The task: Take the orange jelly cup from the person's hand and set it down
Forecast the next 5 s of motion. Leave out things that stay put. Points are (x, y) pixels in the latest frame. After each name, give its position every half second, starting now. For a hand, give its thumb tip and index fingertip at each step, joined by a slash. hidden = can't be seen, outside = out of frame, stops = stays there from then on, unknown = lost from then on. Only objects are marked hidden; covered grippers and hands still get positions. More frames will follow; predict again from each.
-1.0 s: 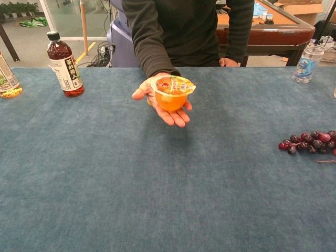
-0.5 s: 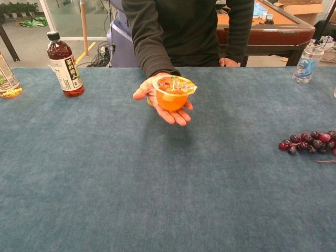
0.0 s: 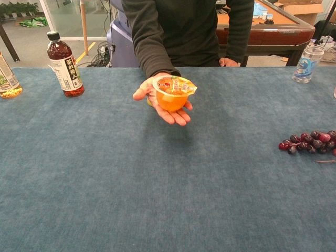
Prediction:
orange jelly cup: (173, 93) (172, 93) (172, 93) (173, 93) (172, 93) (172, 91) (174, 86) (209, 71) (239, 89) (240, 109) (233, 116)
five-fingered robot hand: outside (318, 106)/(285, 34) (255, 103)/(223, 43) (211, 102)/(182, 49) (185, 104)/(160, 57) (173, 102)/(153, 68) (174, 94)/(157, 70) (208, 82)/(190, 54) (240, 100)/(221, 73) (243, 117)/(225, 90) (255, 111)/(234, 73)
human hand on the left: (135, 97)/(173, 123) (135, 97)/(172, 123) (135, 98)/(171, 123) (135, 98)/(171, 123) (135, 97)/(171, 122) (133, 96)/(172, 120) (134, 94)/(174, 115) stops

